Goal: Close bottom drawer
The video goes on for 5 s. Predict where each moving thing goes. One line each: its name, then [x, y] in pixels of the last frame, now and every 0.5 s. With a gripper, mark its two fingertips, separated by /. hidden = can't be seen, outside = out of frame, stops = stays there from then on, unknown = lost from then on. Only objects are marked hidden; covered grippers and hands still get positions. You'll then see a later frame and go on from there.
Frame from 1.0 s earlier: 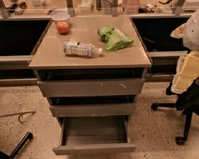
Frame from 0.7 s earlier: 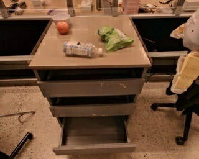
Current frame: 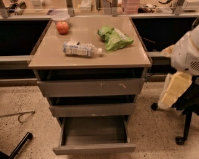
white gripper with yellow fingers: [161, 54]/[161, 107] [141, 83]/[145, 132] [134, 92]/[138, 140] [127, 107]/[128, 149] [123, 114]/[123, 153] [121, 119]/[119, 156] [118, 123]/[116, 158] [119, 129]/[118, 158] [118, 135]/[118, 158] [115, 138]/[117, 158] [112, 143]/[116, 158]

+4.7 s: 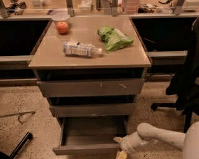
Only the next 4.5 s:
grey drawer: [95, 135] [95, 135] [95, 135] [95, 135] [94, 132] [94, 126] [94, 121] [94, 119] [94, 117] [94, 116]
white gripper with yellow fingers: [114, 139]/[116, 158] [112, 145]/[115, 158] [111, 149]/[115, 158] [110, 150]/[115, 158] [108, 146]/[113, 158] [108, 139]/[113, 158] [109, 135]/[111, 158] [108, 134]/[110, 157] [106, 127]/[106, 151] [104, 122]/[104, 147]

